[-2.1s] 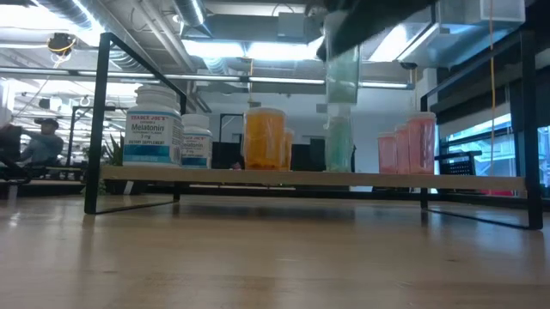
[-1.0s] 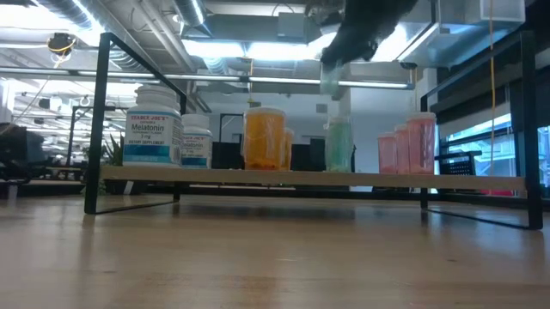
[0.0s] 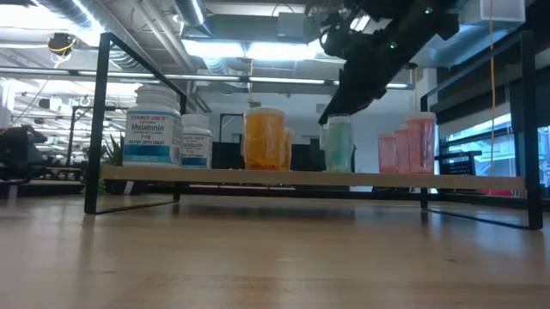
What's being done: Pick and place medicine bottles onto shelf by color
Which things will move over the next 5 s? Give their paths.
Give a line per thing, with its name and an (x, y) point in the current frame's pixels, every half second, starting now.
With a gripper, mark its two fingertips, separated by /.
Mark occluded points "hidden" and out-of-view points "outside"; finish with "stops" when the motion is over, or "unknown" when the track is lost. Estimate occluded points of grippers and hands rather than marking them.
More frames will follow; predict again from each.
robot's right gripper: (319, 118)/(321, 120) (319, 126)/(315, 127) (321, 135)/(316, 137) (324, 145)/(318, 147) (318, 145)/(313, 146) (318, 141)/(311, 144) (325, 119)/(317, 127) (329, 62)/(324, 69) outside outside outside

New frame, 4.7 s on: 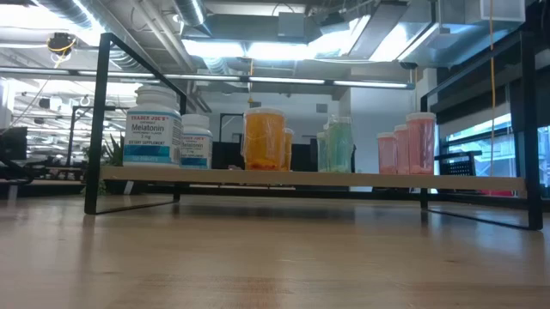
robot's left gripper: outside outside outside outside outside (114, 5)/(114, 5) (108, 27)/(108, 27) (108, 32)/(108, 32) (107, 40)/(107, 40) stops

